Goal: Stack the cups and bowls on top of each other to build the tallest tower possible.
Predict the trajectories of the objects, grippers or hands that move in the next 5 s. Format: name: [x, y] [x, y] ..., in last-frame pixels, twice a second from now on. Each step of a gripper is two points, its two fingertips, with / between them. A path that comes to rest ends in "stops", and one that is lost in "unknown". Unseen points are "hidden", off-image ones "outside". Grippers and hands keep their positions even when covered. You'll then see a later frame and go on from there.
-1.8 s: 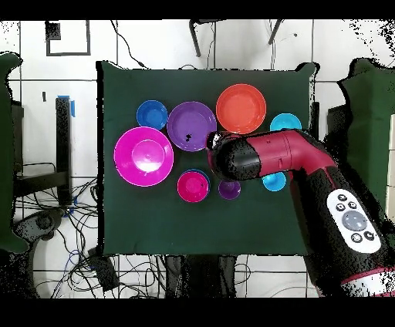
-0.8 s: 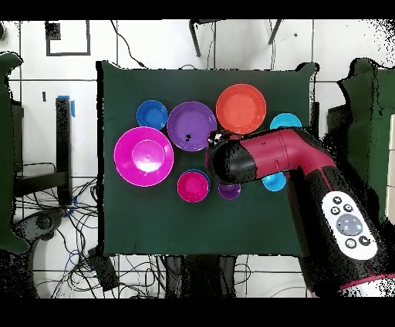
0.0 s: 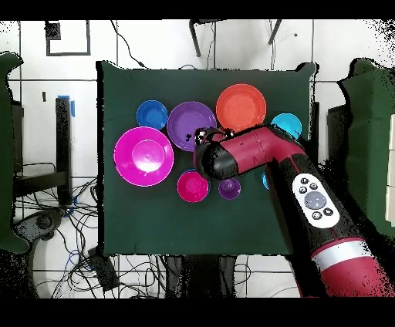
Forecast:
gripper: [207, 128]/[220, 128] [210, 128]/[223, 129] [214, 130]/[227, 131] [216, 128]/[229, 129] [221, 125]/[233, 126] [224, 129]/[236, 130] [221, 132]/[233, 133] [217, 134]/[229, 135] [220, 137]/[233, 138] [219, 138]/[232, 139] [214, 138]/[226, 140]

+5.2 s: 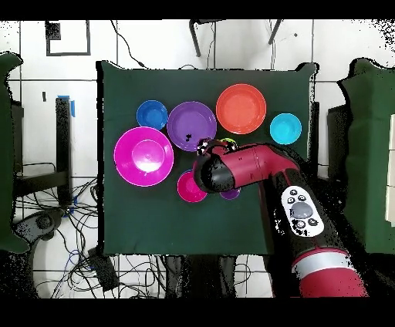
gripper: [211, 139]/[223, 140] [208, 142]/[220, 143] [206, 148]/[218, 150] [208, 151]/[219, 152] [210, 150]/[222, 152] [215, 145]/[226, 147] [215, 146]/[226, 148] [216, 150]/[227, 152] [217, 151]/[228, 153] stops

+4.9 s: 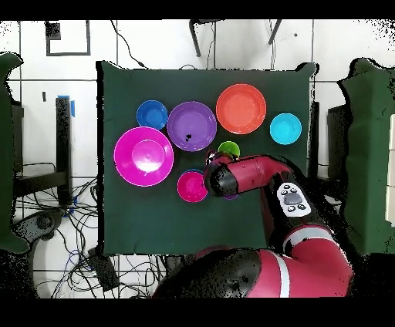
lime green cup: [229, 152] [234, 155] [236, 154] [238, 151] [232, 154] [214, 161] [206, 168] [210, 174] [208, 176] [197, 178] [195, 184]
gripper: [217, 152]/[228, 153] [224, 151]/[224, 151] [226, 148]/[226, 148] [229, 141]/[229, 141] [225, 143]/[225, 143] [205, 152]/[205, 152] [194, 159]/[194, 159] [200, 167]/[200, 167] [201, 168]/[201, 168] [189, 167]/[189, 167] [185, 174]/[185, 174]

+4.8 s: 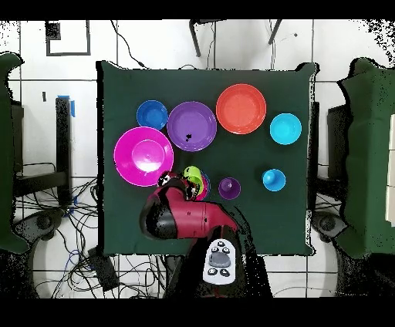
lime green cup: [192, 181] [199, 187] [207, 188] [201, 195] [198, 200] [197, 203] [199, 203] [203, 201] [210, 198] [213, 194] [206, 193]
gripper: [185, 171]/[185, 171] [191, 177]/[191, 177] [199, 178]/[199, 178] [192, 186]/[192, 186] [187, 195]/[187, 195] [189, 196]/[189, 196] [191, 196]/[191, 196] [195, 192]/[195, 192] [204, 188]/[204, 188] [207, 184]/[207, 184] [197, 184]/[197, 184]

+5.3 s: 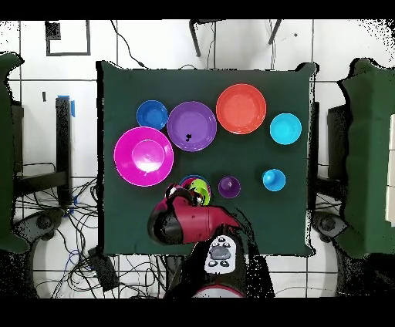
lime green cup: [199, 193] [201, 195] [200, 199] [191, 200] [191, 201] [193, 201] stops
gripper: [191, 185]/[191, 185] [192, 187]/[192, 187] [192, 191]/[192, 191] [184, 192]/[184, 192] [184, 193]/[184, 193] [185, 193]/[185, 193] [189, 195]/[189, 195] stops

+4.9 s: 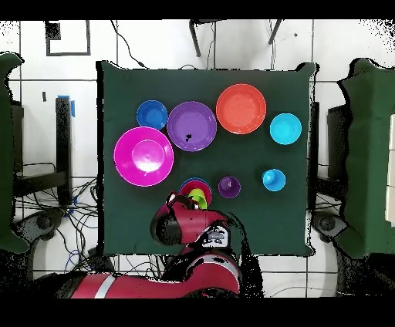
gripper: [189, 194]/[189, 194] [189, 194]/[189, 194] [188, 194]/[188, 194] [182, 193]/[192, 197] [182, 192]/[192, 197] [182, 182]/[193, 187] [186, 167]/[198, 174] [185, 160]/[196, 167] [194, 146]/[205, 153] [211, 142]/[222, 149] [212, 134]/[223, 141]

